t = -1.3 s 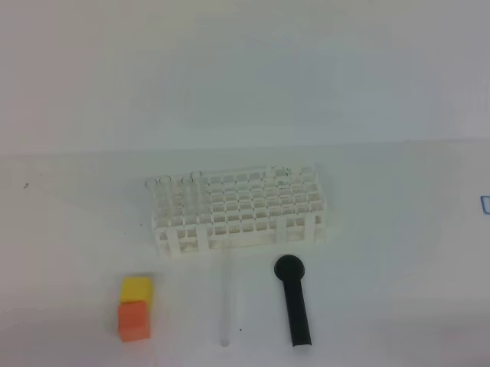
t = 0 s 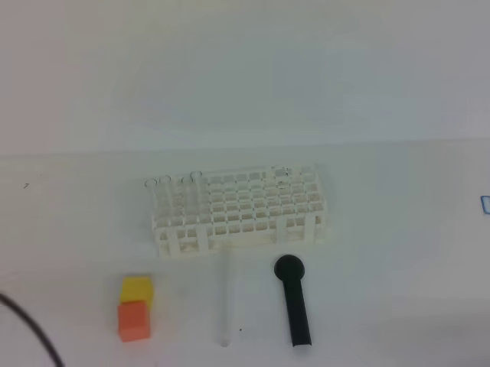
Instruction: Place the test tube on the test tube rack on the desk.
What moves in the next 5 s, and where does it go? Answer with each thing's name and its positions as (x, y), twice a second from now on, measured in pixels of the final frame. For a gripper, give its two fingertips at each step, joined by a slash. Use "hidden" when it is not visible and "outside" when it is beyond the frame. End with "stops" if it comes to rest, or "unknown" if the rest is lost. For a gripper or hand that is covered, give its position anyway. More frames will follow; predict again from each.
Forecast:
clear glass test tube: (226, 293) (226, 293) (226, 293) (226, 293) (226, 293) (226, 293) (223, 293) (232, 285) (226, 220) (233, 242) (245, 289)
left gripper: outside outside outside (200, 284)/(229, 281) (203, 295)/(234, 293) (206, 307)/(240, 305) (210, 315)/(233, 314) (223, 308)/(240, 307) (215, 243)/(232, 244) (226, 265)/(241, 271) (241, 312)/(256, 324)

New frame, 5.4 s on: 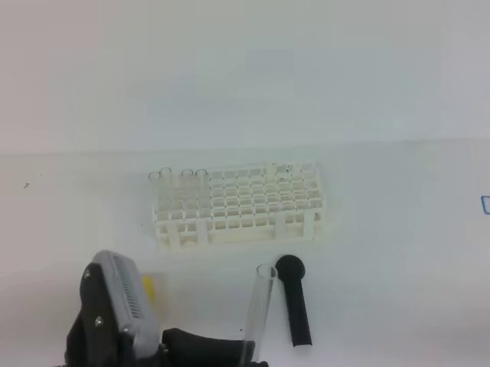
clear glass test tube: (255, 326) (266, 344) (277, 361) (282, 352) (286, 338) (289, 323) (291, 301) stops
left gripper: (254, 349)/(267, 365) (264, 357)/(278, 365) (274, 365)/(289, 365) (280, 356)/(294, 364) (284, 343)/(297, 360) (289, 330)/(300, 356) (292, 311)/(303, 340) stops
right gripper: outside outside outside outside outside (358, 362)/(352, 365) (358, 361)/(352, 365) (346, 306)/(336, 334) (330, 242)/(317, 295) (301, 240)/(291, 292) (282, 246)/(275, 286)

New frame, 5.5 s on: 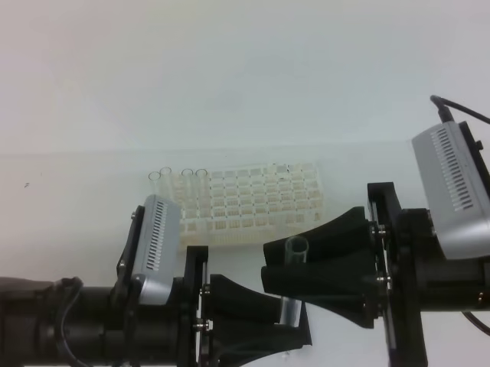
clear glass test tube: (292, 298) (291, 292) (321, 262) (359, 225) (348, 233) (347, 232) (347, 230) (346, 229) (342, 234) (333, 249) (326, 268)
left gripper: (292, 309)/(303, 338) (297, 303)/(308, 334) (300, 302)/(308, 327) (302, 301)/(306, 320) (296, 290)/(299, 309) (233, 287)/(238, 304) (170, 283)/(176, 299) (119, 280)/(127, 295) (116, 286)/(124, 301) (109, 300)/(118, 317) (57, 309)/(68, 323)
right gripper: (264, 254)/(262, 279) (265, 244)/(262, 269) (300, 211)/(293, 235) (343, 173)/(332, 194) (330, 182)/(318, 200) (329, 181)/(318, 200) (329, 180)/(317, 199) (328, 179)/(317, 198) (324, 184)/(313, 204) (312, 199)/(303, 220) (302, 216)/(296, 239)

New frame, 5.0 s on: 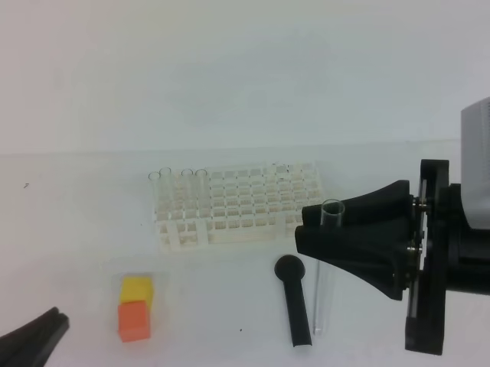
clear glass test tube: (326, 268) (325, 270) (325, 271) (323, 272) (317, 269) (327, 250) hidden hidden hidden hidden hidden
left gripper: (57, 309)/(68, 323) outside outside (26, 365)/(36, 365) (21, 365)/(31, 365) stops
right gripper: (302, 216)/(296, 239) (302, 217)/(295, 240) (301, 218)/(295, 242) (297, 222)/(291, 245) (289, 227)/(282, 248) (299, 213)/(292, 232) (269, 140)/(253, 146) (241, 125)/(226, 124) (225, 138)/(210, 138) (222, 139)/(206, 139) (219, 141)/(201, 144)

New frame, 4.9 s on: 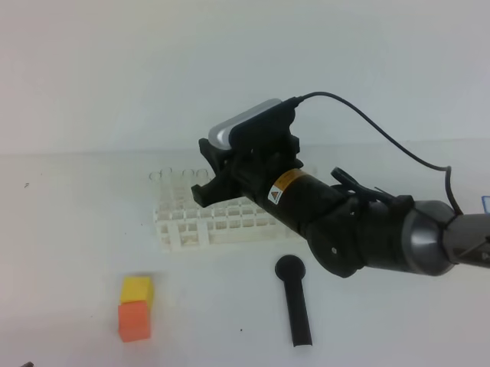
right gripper: (217, 141)/(201, 143) (224, 141)/(198, 148) (249, 123)/(219, 139) (337, 0)/(295, 12) outside outside outside outside outside outside outside

